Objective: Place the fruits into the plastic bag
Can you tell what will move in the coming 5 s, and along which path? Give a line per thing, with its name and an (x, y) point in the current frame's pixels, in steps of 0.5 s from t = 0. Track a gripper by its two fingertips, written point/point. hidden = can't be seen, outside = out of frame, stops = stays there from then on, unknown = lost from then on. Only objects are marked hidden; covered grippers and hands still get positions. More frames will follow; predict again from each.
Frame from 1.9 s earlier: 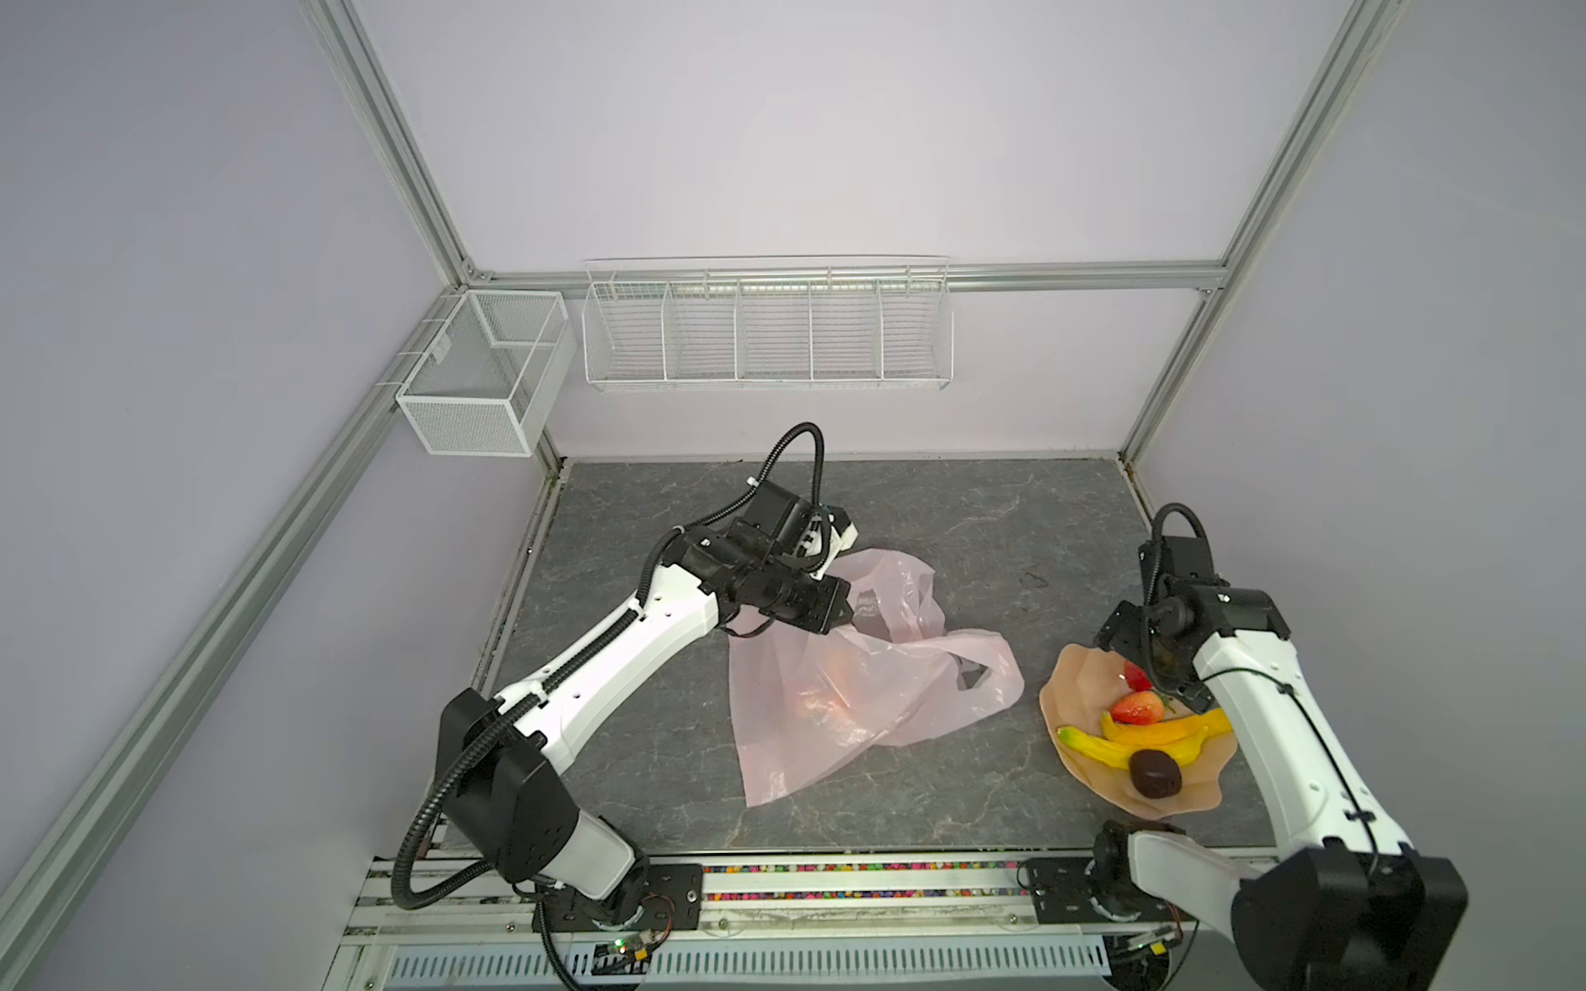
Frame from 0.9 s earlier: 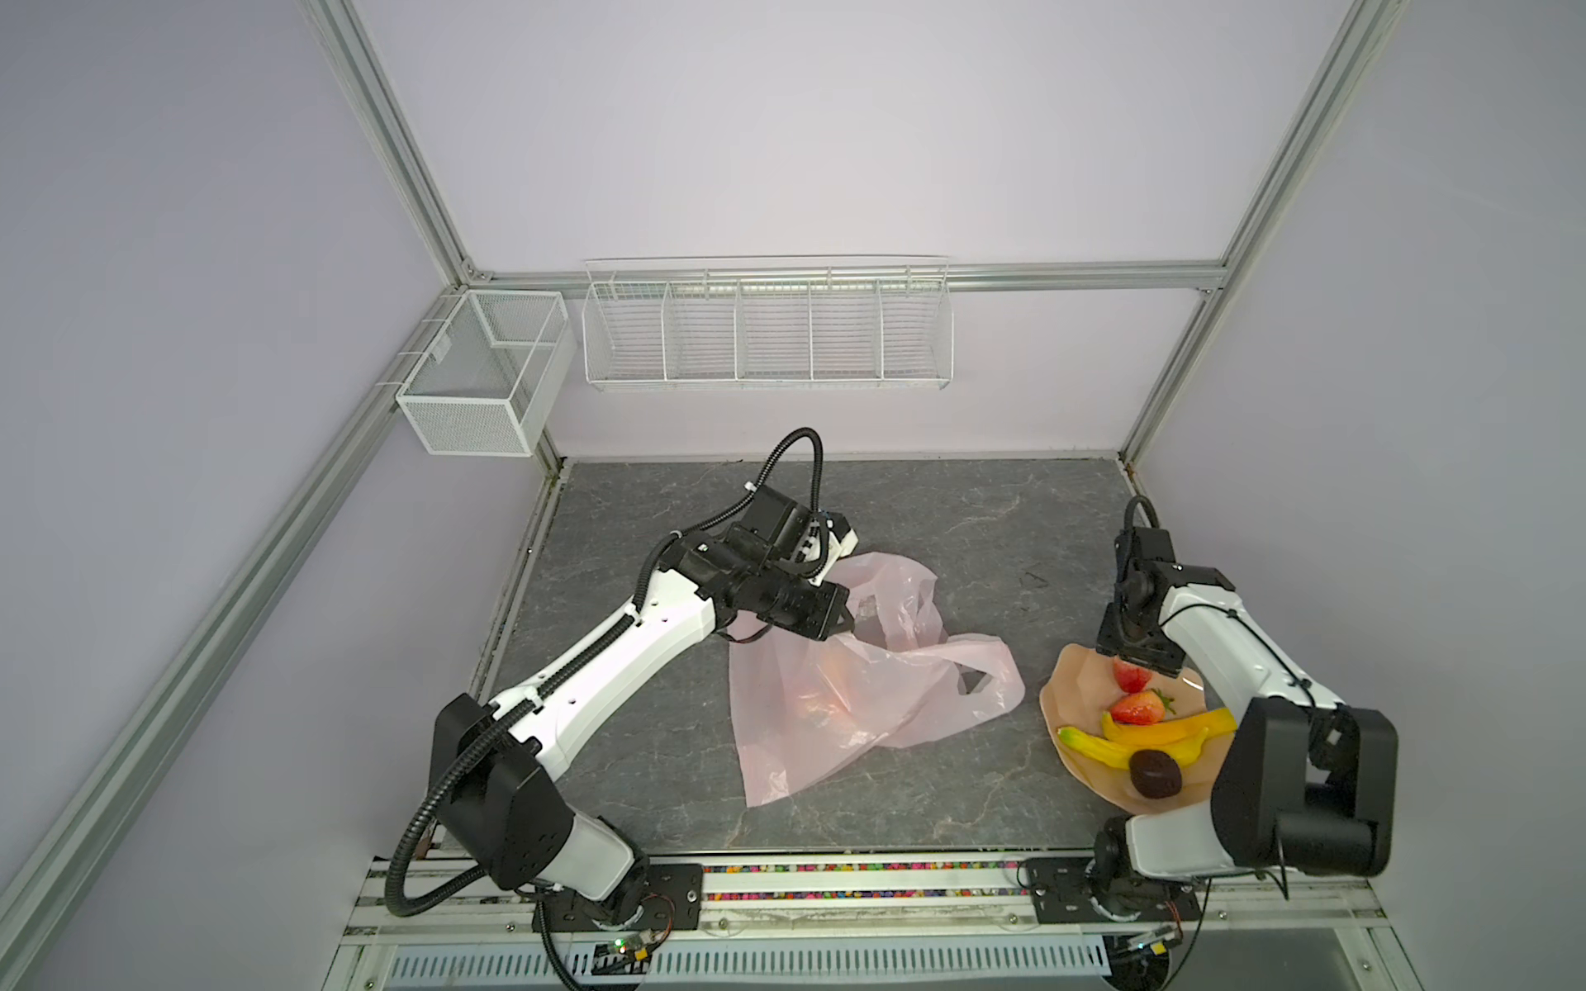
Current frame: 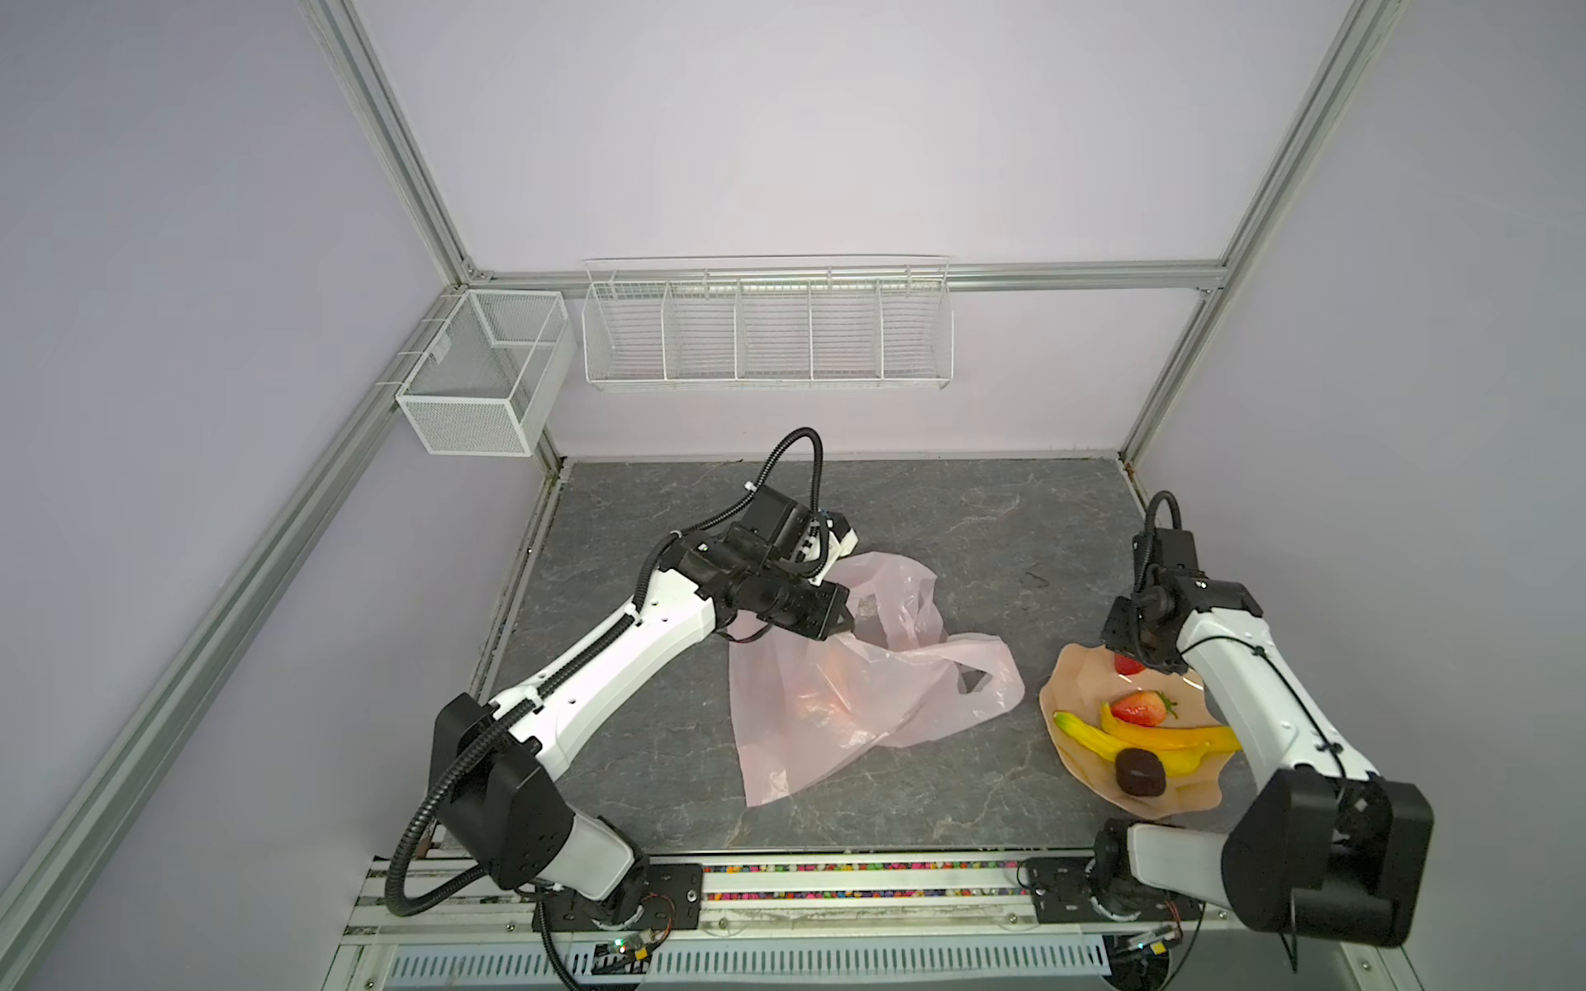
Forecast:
pink plastic bag: (857, 676) (857, 676) (852, 676) (845, 675) (838, 674) (822, 676) stops
small red strawberry: (1127, 661) (1088, 622) (1017, 626) (941, 644) (865, 663) (800, 685) (783, 691) stops
right gripper: (1113, 649)/(1140, 661) (1088, 610)/(1099, 631) (1021, 615)/(1026, 636) (943, 636)/(946, 656) (865, 658)/(865, 675) (825, 651)/(831, 674) (820, 623)/(828, 664) (844, 632)/(859, 669) (892, 652)/(928, 685) (1011, 672)/(1055, 700) (1094, 675)/(1139, 712)

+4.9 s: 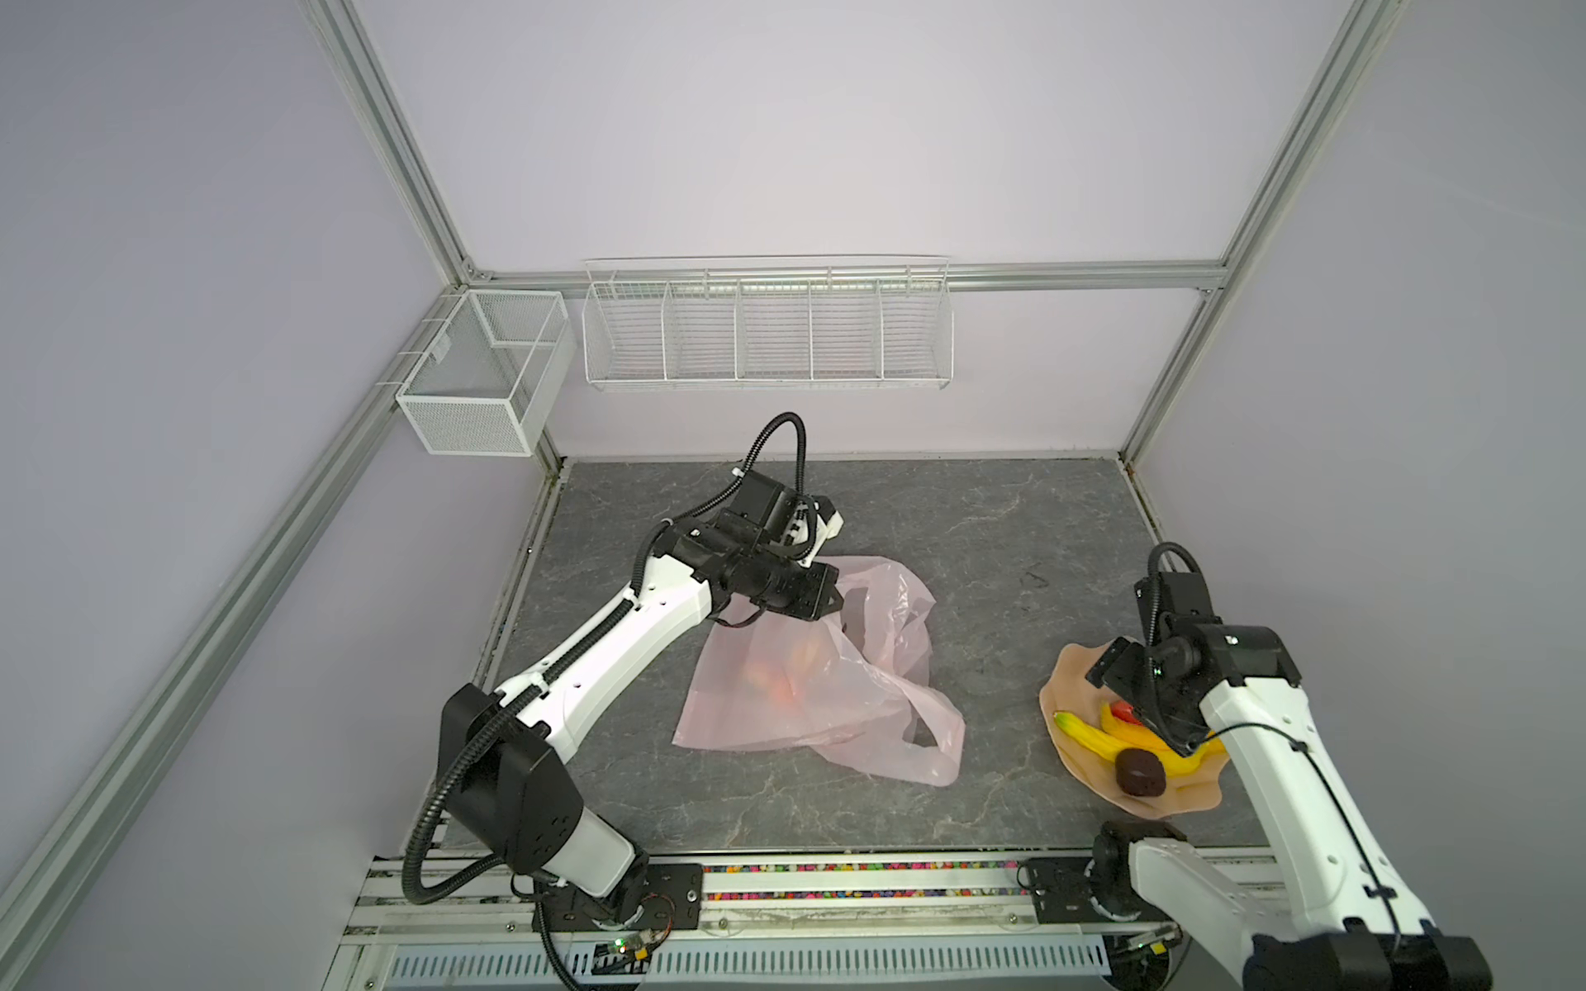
large red strawberry: (1140, 709) (1140, 709) (1133, 709) (1129, 709) (1126, 690) (1088, 648) (994, 607) (890, 654) hidden hidden hidden
right gripper: (1090, 676)/(1135, 711) (1118, 664)/(1165, 716) (1109, 675)/(1156, 721) (1110, 688)/(1148, 720) (1118, 675)/(1144, 700) (1088, 633)/(1105, 659) (994, 592)/(1006, 619) (887, 644)/(902, 666) (842, 652)/(852, 676) (818, 645)/(829, 673) (816, 635)/(828, 669)

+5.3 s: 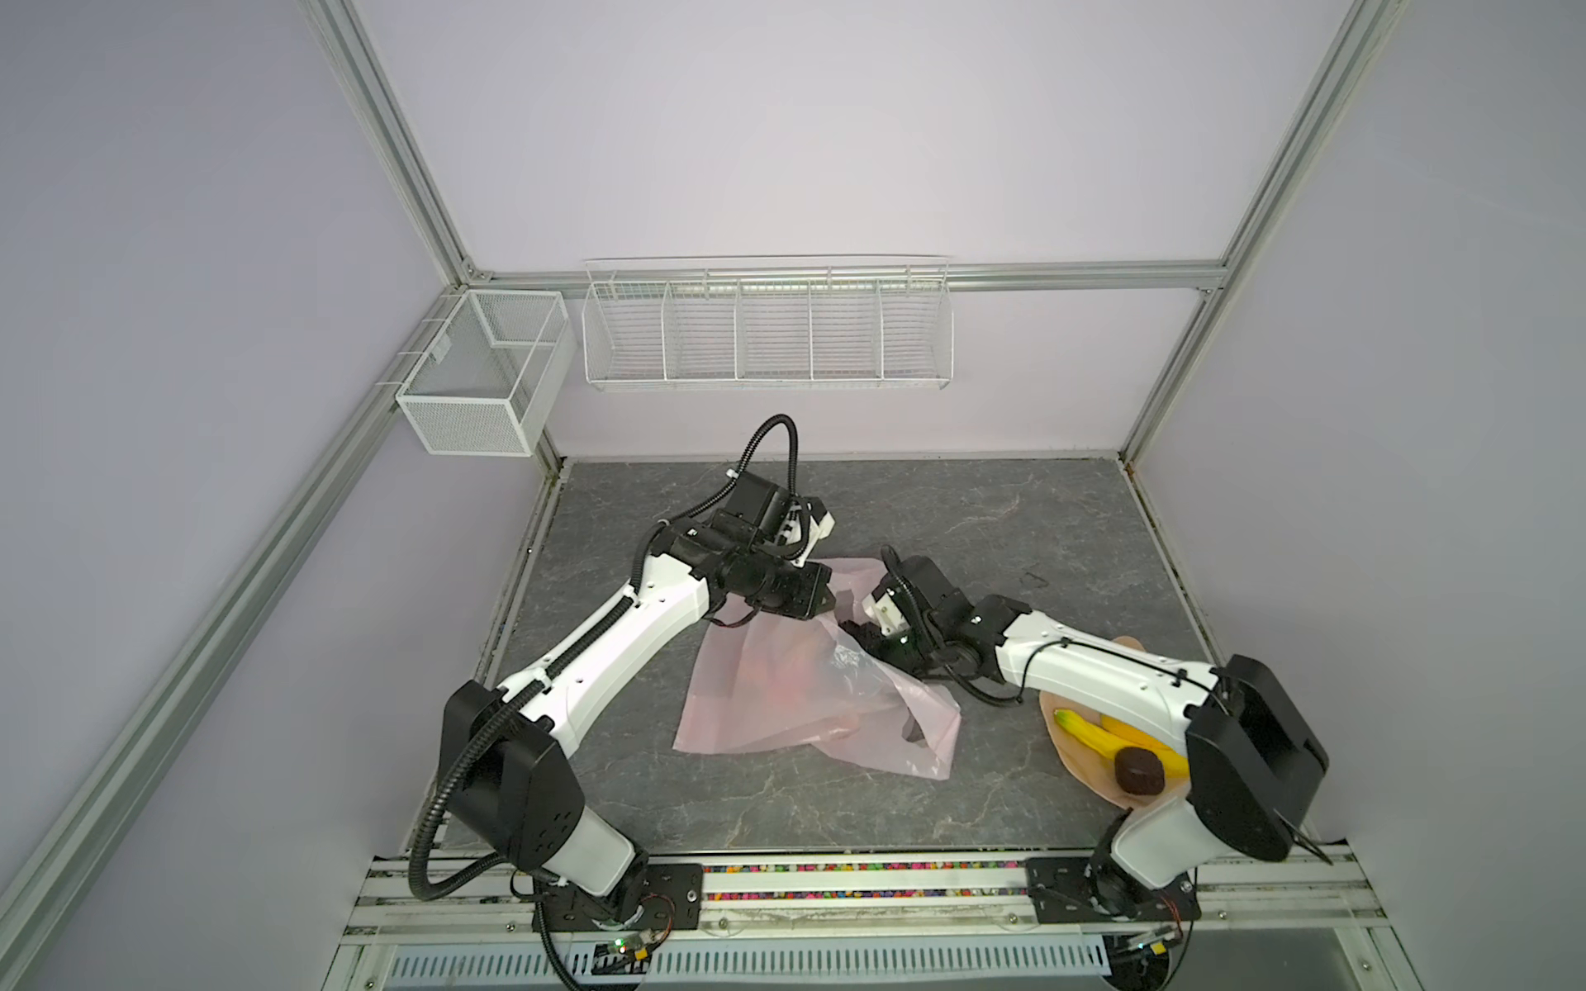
orange-yellow banana: (1167, 733) (1167, 733) (1167, 733) (1167, 733) (1167, 733) (1167, 733) (1167, 732) (1163, 728) (1154, 723) (1145, 719) (1137, 715)
right gripper: (835, 624)/(848, 666) (938, 659)/(969, 693) (1036, 685)/(1081, 716) (1105, 682)/(1153, 728) (1133, 689)/(1186, 741) (1127, 701)/(1182, 751) (1123, 699)/(1179, 750) (1124, 701)/(1174, 745) (1121, 698)/(1170, 741) stops

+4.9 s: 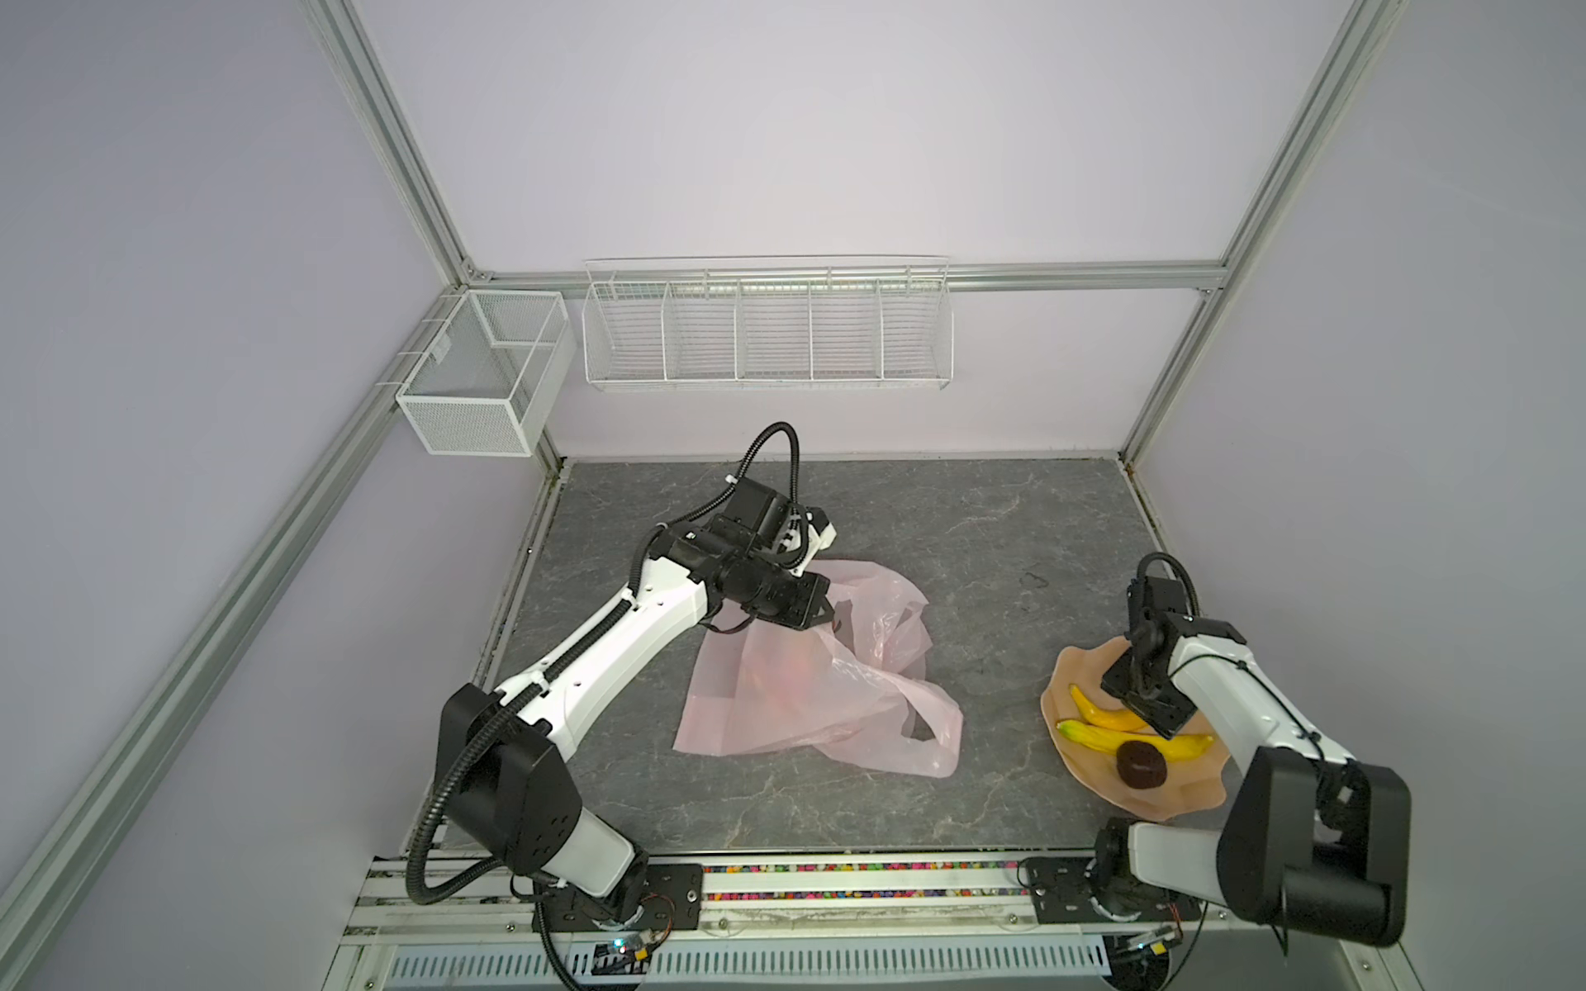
orange-yellow banana: (1137, 716) (1135, 712) (1133, 709) (1130, 679) (1100, 662) (1048, 637) (996, 619) (943, 629) (891, 632) (862, 637) hidden
right gripper: (1115, 694)/(1162, 733) (1118, 694)/(1156, 727) (1120, 694)/(1150, 721) (1118, 664)/(1140, 691) (1093, 652)/(1113, 676) (1035, 634)/(1052, 657) (979, 623)/(994, 645) (929, 639)/(942, 661) (876, 643)/(889, 665) (838, 640)/(850, 663) (815, 635)/(829, 663)

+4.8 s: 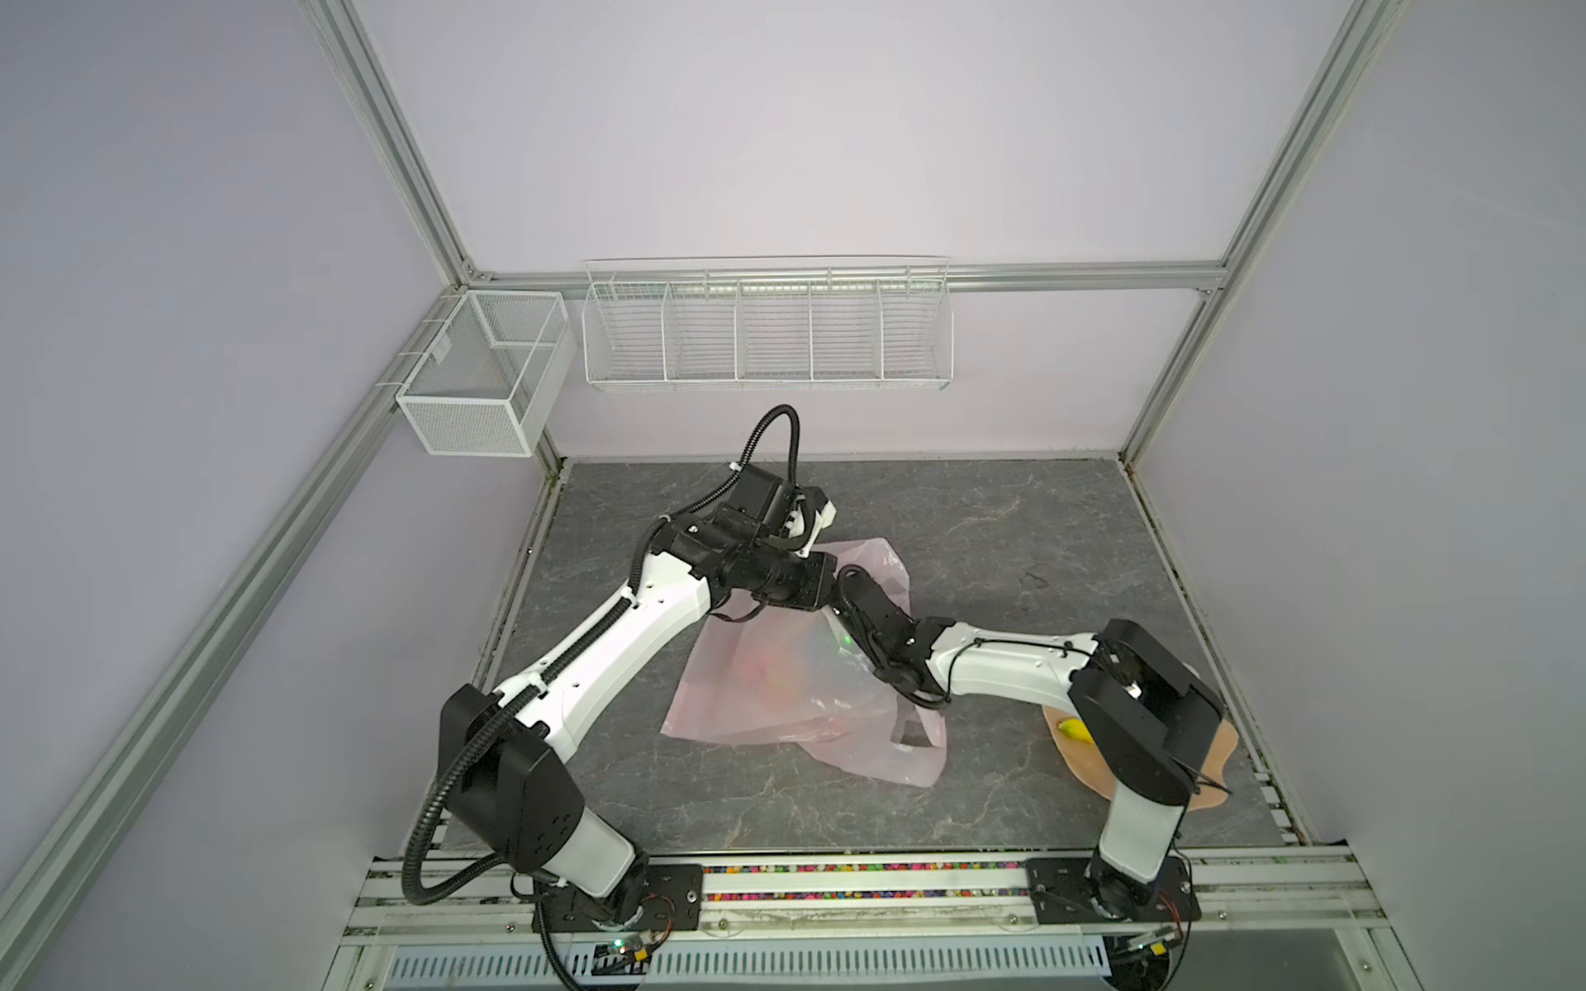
right gripper: (815, 637)/(828, 661) (815, 632)/(831, 665) (822, 627)/(839, 667) (839, 621)/(854, 669) (876, 646)/(904, 680) (926, 665)/(963, 691) (1003, 682)/(1043, 713) (1067, 697)/(1110, 739) (1082, 692)/(1132, 746) (1076, 705)/(1127, 756) (1085, 716)/(1119, 750)

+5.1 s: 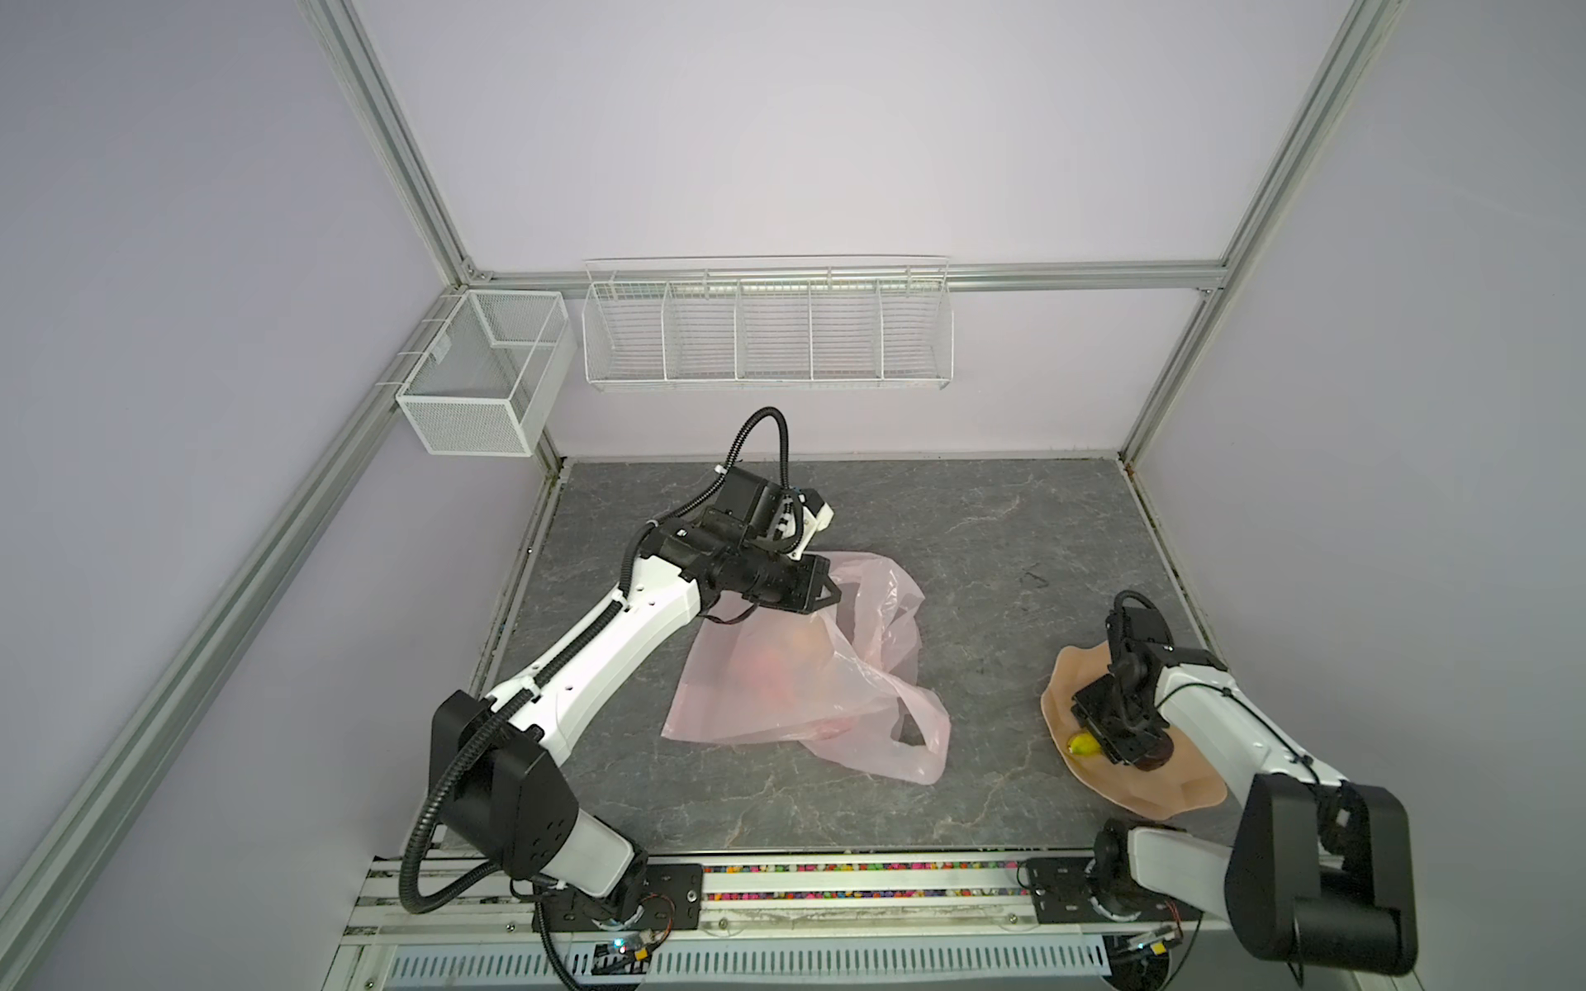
bright yellow banana: (1123, 721) (1120, 686) (1076, 632) (972, 618) (889, 636) (852, 661) (820, 656) (788, 649) stops
right gripper: (1088, 718)/(1118, 748) (1087, 685)/(1112, 714) (1046, 649)/(1070, 670) (953, 642)/(973, 662) (888, 669)/(906, 691) (851, 676)/(869, 699) (821, 661)/(838, 685) (802, 636)/(817, 668) (818, 640)/(835, 680) (872, 662)/(891, 694) (924, 679)/(942, 701)

